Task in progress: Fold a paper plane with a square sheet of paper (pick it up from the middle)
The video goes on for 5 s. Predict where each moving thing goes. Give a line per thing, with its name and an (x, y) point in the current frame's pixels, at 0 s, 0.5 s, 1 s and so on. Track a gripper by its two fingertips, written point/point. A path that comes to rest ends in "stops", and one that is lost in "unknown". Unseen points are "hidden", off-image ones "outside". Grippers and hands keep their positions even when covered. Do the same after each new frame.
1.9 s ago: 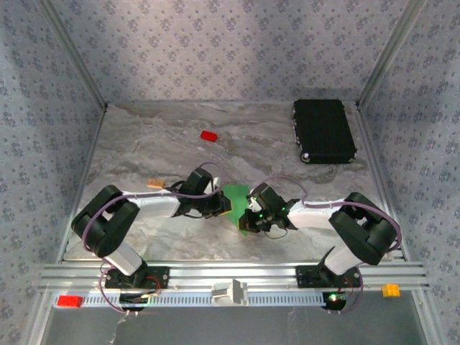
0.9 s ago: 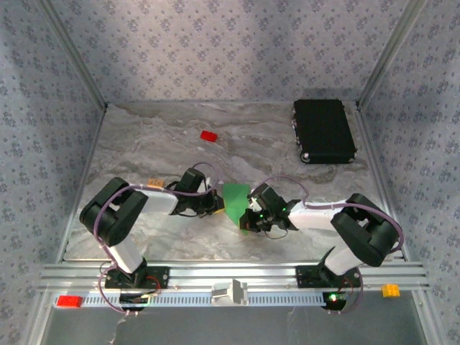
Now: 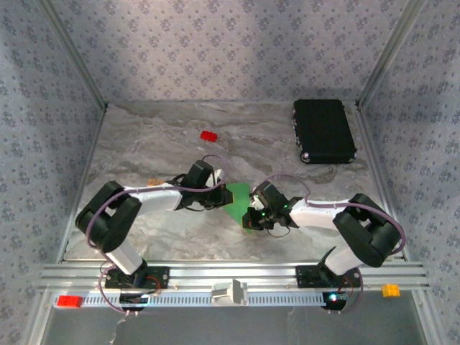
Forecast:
robot's left gripper: (233, 201)/(233, 201) (231, 208)/(231, 208) (231, 208)/(231, 208) (231, 209)/(231, 208) (232, 208)/(232, 208) (222, 202)/(227, 200) (216, 199)/(223, 195) (217, 202)/(226, 196) (223, 200)/(230, 194) (227, 197)/(230, 194) (228, 196)/(229, 195)
robot's right gripper: (244, 225)/(244, 225) (242, 221)/(242, 221) (234, 218)/(235, 218) (243, 227)/(245, 227) (255, 226)/(259, 227) (247, 210)/(256, 213) (248, 211)/(250, 211) (251, 209)/(253, 210) stops

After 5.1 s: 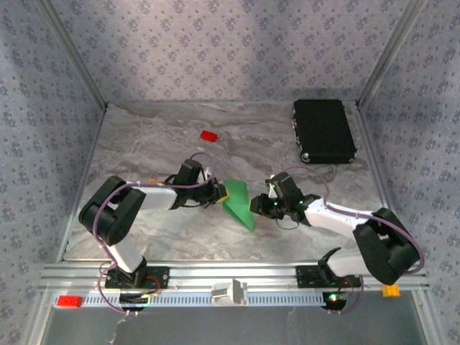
robot's right gripper: (251, 207)/(256, 209) (249, 211)/(263, 210) (240, 221)/(250, 213) (243, 218)/(249, 213) (245, 217)/(248, 214) (246, 217)/(248, 215) (245, 215)/(248, 213) (245, 214)/(250, 210) (245, 214)/(250, 210) (245, 213)/(248, 211) (246, 213)/(247, 212)

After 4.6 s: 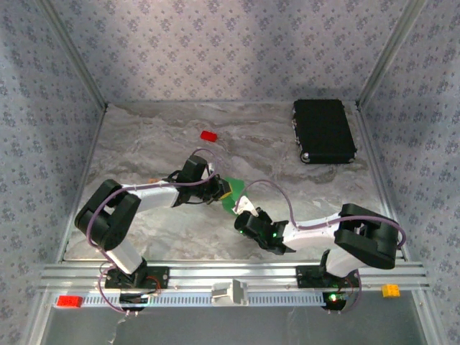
robot's left gripper: (230, 192)/(232, 191) (225, 196)/(233, 189) (218, 190)/(227, 183) (217, 191)/(226, 184) (221, 192)/(226, 188) (226, 193)/(229, 190) (232, 195)/(234, 194) (234, 195)/(236, 194) stops

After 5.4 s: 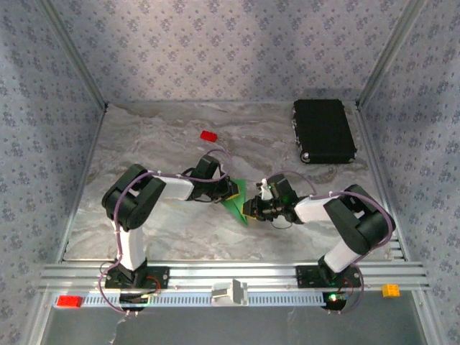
robot's right gripper: (241, 212)/(244, 213) (243, 213)/(245, 214) (244, 215)/(245, 215) (245, 215)/(245, 215) (245, 215)/(245, 215) (245, 215)/(245, 215) (245, 215)/(245, 215) (243, 215)/(245, 216) (244, 218)/(245, 219) (245, 223)/(246, 223) (246, 225)/(247, 225)

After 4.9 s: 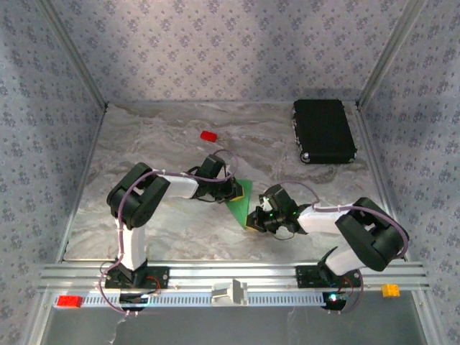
robot's left gripper: (242, 196)/(243, 195) (242, 197)/(243, 196) (240, 199)/(241, 198) (239, 199)/(241, 199) (239, 200)/(241, 199) (240, 200)/(241, 199) (240, 201)/(241, 200) (238, 200)/(239, 199) (237, 200)/(239, 199) (238, 197)/(239, 196) (239, 206)/(240, 205)
robot's right gripper: (246, 225)/(246, 225) (247, 227)/(248, 227) (255, 217)/(256, 218) (238, 213)/(238, 213) (241, 221)/(241, 221) (243, 228)/(244, 228) (245, 233)/(246, 233) (241, 214)/(242, 214) stops

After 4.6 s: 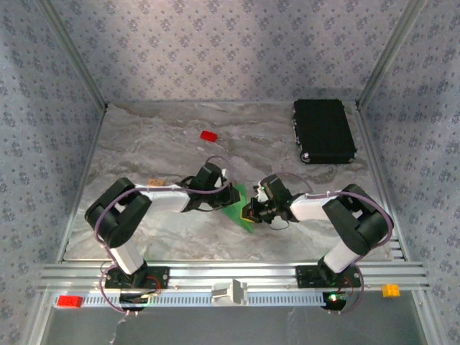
robot's left gripper: (239, 200)/(240, 199) (237, 203)/(238, 202) (227, 192)/(228, 191) (221, 186)/(222, 185) (234, 191)/(235, 190) (233, 196)/(234, 196) stops
robot's right gripper: (242, 216)/(242, 216) (242, 217)/(242, 217) (242, 217)/(242, 217) (243, 217)/(243, 217) (243, 217)/(243, 217) (243, 217)/(243, 217) (235, 213)/(235, 213) (243, 227)/(244, 227) (247, 233)/(249, 234) (254, 226)/(258, 228) (252, 231)/(259, 235)

